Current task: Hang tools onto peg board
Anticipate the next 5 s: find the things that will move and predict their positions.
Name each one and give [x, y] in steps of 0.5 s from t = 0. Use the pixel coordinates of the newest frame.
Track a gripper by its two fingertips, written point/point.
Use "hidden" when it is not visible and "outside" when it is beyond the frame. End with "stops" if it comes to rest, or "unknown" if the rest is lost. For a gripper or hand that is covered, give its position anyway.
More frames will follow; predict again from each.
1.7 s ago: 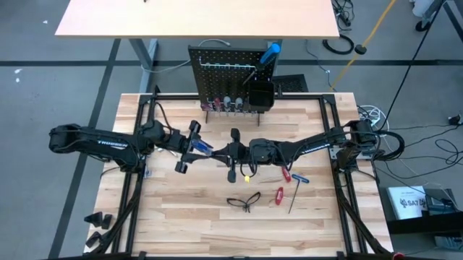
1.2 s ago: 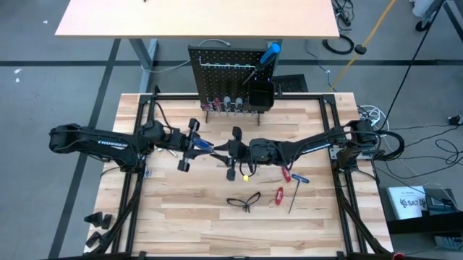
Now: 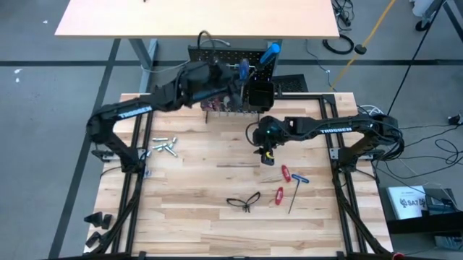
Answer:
dark blue screwdriver: [243, 74] [247, 67] [248, 64] [248, 64] [249, 64] stops
robot's left gripper: [245, 72]/[248, 77] [250, 66]/[253, 70] [248, 62]/[251, 66] [249, 60]/[252, 64] [249, 60]/[254, 67] [247, 59]/[255, 69] [243, 59]/[251, 70] [236, 77]/[243, 90] [200, 97]/[208, 109] [185, 106]/[191, 119] [201, 138]/[199, 152]
robot's right gripper: [254, 153]/[254, 146] [255, 153]/[255, 146] [252, 152]/[252, 144] [251, 151]/[251, 144] [251, 151]/[251, 144] [252, 152]/[252, 144] [253, 152]/[253, 145] [254, 152]/[254, 145] [254, 152]/[255, 146] [244, 156]/[246, 149] [270, 176]/[274, 170]

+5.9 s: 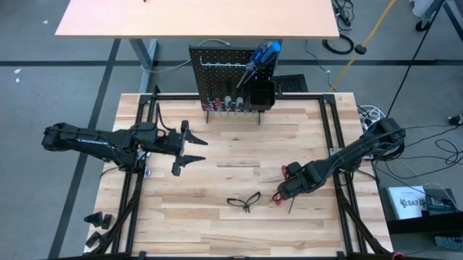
blue T-handle hex key: [297, 187] [297, 187] [296, 187] [290, 184] [275, 179] [246, 168] [231, 162] [226, 159] [221, 156] [226, 133] [233, 106]
red T-handle hex key: [283, 175] [283, 175] [280, 175] [265, 176] [255, 177] stops
robot's left gripper: [208, 143]/[206, 157] [208, 143]/[206, 157] [208, 143]/[206, 157] [208, 143]/[206, 157] [208, 143]/[206, 157] [218, 149]/[214, 164] [227, 156]/[221, 171] [227, 156]/[222, 171] [226, 160]/[226, 161] [227, 156]/[227, 156] [222, 105]/[222, 105]
robot's right gripper: [292, 190]/[299, 187] [289, 195]/[296, 193] [292, 199]/[298, 196] [293, 197]/[294, 197] [288, 184]/[288, 184] [250, 164]/[250, 164] [230, 167]/[230, 167] [226, 165]/[226, 165] [226, 162]/[226, 162] [232, 159]/[233, 155] [276, 142]/[278, 137]

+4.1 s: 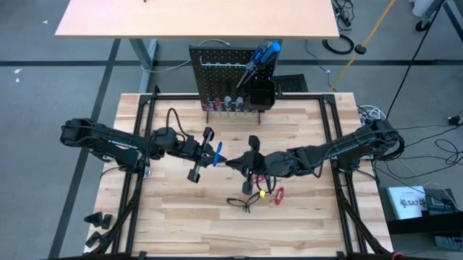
blue T-handle hex key: [220, 155] [227, 128] [235, 100] [242, 73] [252, 95] [254, 117] [255, 140] [253, 148] [253, 148] [258, 150] [258, 150]
robot's left gripper: [226, 160]/[226, 161] [227, 151]/[227, 151] [226, 95]/[226, 95] [241, 77]/[241, 77] [247, 90]/[247, 90] [251, 151]/[250, 151] [252, 150]/[252, 151] [252, 151]/[252, 152] [247, 147]/[247, 147] [255, 151]/[255, 151] [255, 150]/[255, 150]
robot's right gripper: [226, 163]/[226, 163] [242, 158]/[243, 153] [280, 139]/[282, 134] [286, 135]/[288, 130] [282, 133]/[284, 128] [260, 158]/[260, 151] [245, 163]/[244, 156] [242, 163]/[242, 156] [242, 154]/[243, 148] [242, 157]/[242, 150] [242, 154]/[242, 154]

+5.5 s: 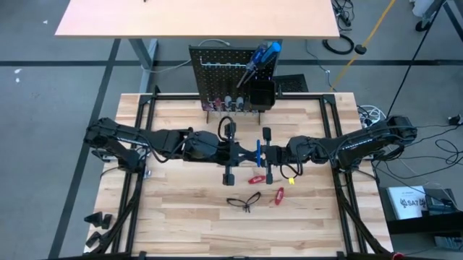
blue T-handle hex key: [258, 154] [260, 154] [262, 154] [262, 153] [250, 117] [242, 83] [241, 69] [241, 66] [239, 64] [237, 67] [237, 70]
robot's left gripper: [255, 155]/[255, 155] [253, 156]/[252, 164] [255, 151]/[255, 160] [253, 153]/[253, 153] [236, 115]/[237, 115] [235, 89]/[236, 89] [236, 79]/[236, 80] [235, 77]/[235, 77] [234, 75]/[234, 75] [234, 80]/[236, 81] [232, 84]/[237, 88]
robot's right gripper: [242, 158]/[242, 158] [244, 159]/[244, 159] [244, 159]/[244, 159] [243, 158]/[243, 157] [259, 140]/[262, 131] [266, 137]/[270, 128] stops

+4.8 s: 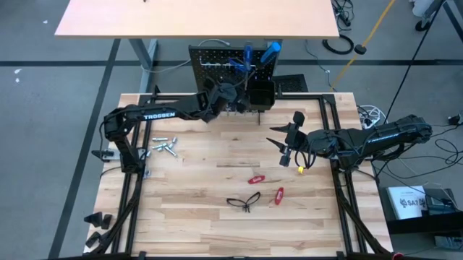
red T-handle hex key: [279, 196] [279, 196] [279, 196] [279, 196] [279, 196] [279, 196] [279, 196] [280, 196] [273, 188] [255, 169] [246, 161]
robot's left gripper: [232, 83]/[236, 85] [224, 87]/[231, 93] [217, 118]/[223, 128] [187, 128]/[194, 137] [213, 177]/[211, 188] [221, 149]/[219, 160] [219, 138]/[218, 148] [219, 141]/[217, 151] [219, 144]/[217, 154] [216, 157]/[211, 168] [232, 153]/[228, 165]
robot's right gripper: [267, 138]/[270, 129] [267, 138]/[270, 129] [267, 142]/[270, 133] [265, 146]/[267, 137] [252, 170]/[252, 162] [282, 190]/[284, 184] [285, 200]/[287, 192] [288, 201]/[289, 196] [278, 194]/[278, 194] [248, 177]/[248, 177] [240, 156]/[240, 156]

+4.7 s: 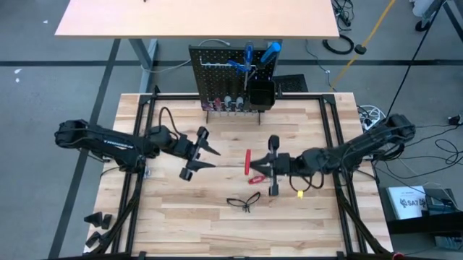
red T-handle hex key: [248, 162] [244, 161] [240, 159] [237, 158] [230, 133] [225, 99] [226, 77] [225, 70] stops
robot's left gripper: [220, 154]/[216, 166] [238, 155]/[235, 166] [242, 160]/[240, 168] [241, 164]/[241, 165] [241, 154]/[241, 154] [228, 107]/[228, 107] [229, 84]/[229, 84] [227, 79]/[227, 79] stops
robot's right gripper: [246, 164]/[246, 164] [238, 159]/[238, 159] [235, 161]/[235, 161] [236, 161]/[236, 161] [243, 159]/[244, 151] [260, 156]/[261, 146] [260, 157]/[261, 148] [260, 157]/[261, 148] [259, 153]/[261, 144] stops

